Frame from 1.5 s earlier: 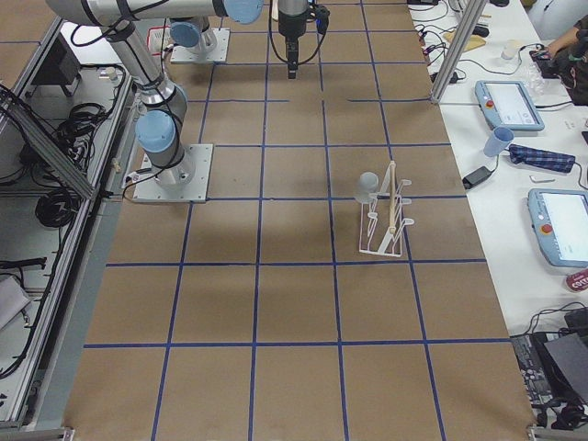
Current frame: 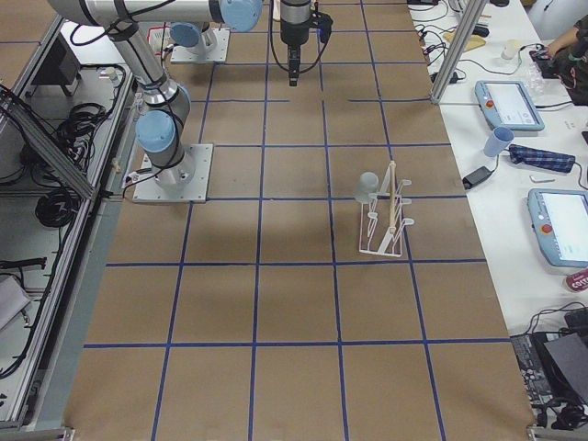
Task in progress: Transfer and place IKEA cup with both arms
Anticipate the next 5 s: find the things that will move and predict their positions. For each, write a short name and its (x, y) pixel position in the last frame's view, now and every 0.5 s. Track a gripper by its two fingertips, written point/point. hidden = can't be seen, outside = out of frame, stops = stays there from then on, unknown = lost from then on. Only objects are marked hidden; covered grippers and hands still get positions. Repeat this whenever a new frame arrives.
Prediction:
robot's right gripper: (295, 68)/(294, 87) (314, 86)/(316, 106) (336, 123)/(343, 143) (349, 151)/(358, 171) (356, 163)/(366, 184) (359, 169)/(369, 189) (360, 173)/(371, 193) stops

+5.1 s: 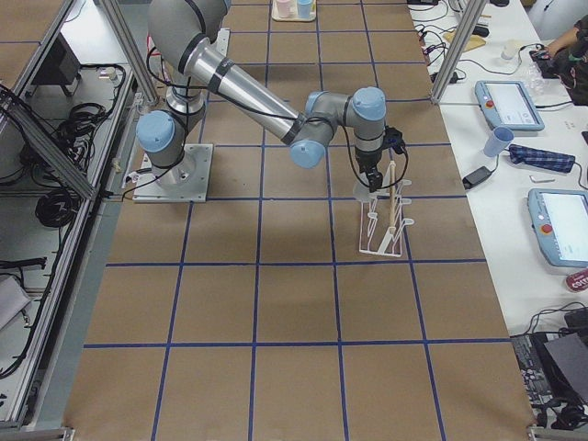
pale grey plastic cup: (367, 187) (367, 187) (367, 187) (366, 181) (359, 160) (346, 128) (339, 110) hidden hidden hidden hidden
robot's left gripper: outside outside outside outside outside outside outside outside (316, 0)/outside (321, 4)/outside (323, 16)/outside
robot's right gripper: (364, 173)/(373, 191) (363, 174)/(372, 191) (364, 175)/(371, 190) (364, 171)/(372, 186) (361, 156)/(369, 171) (348, 126)/(356, 143) (337, 67)/(341, 88) (334, 25)/(334, 47) (330, 17)/(329, 39) (325, 15)/(323, 35) (319, 10)/(318, 30)

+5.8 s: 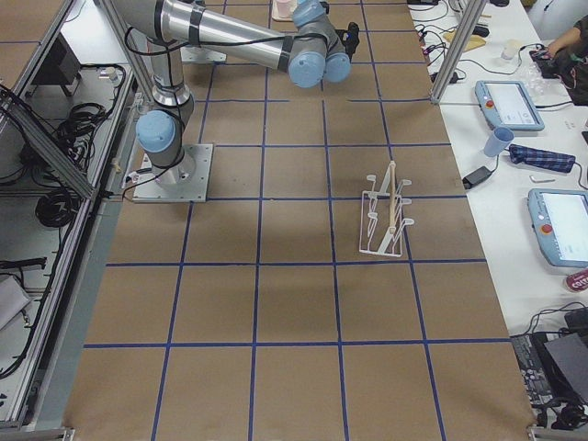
robot's left gripper: (319, 14)/outside (320, 10)/outside (321, 6)/(322, 4) (321, 5)/(322, 4) (321, 9)/(321, 8) (320, 11)/(320, 10) (306, 9)/(306, 9) outside outside outside outside
robot's right gripper: (319, 8)/(317, 29) (320, 11)/(318, 32) (320, 11)/(318, 32) (322, 8)/(318, 36) (325, 13)/(318, 42) (321, 25)/(313, 56) (308, 47)/(298, 72) (301, 60)/(294, 79) stops

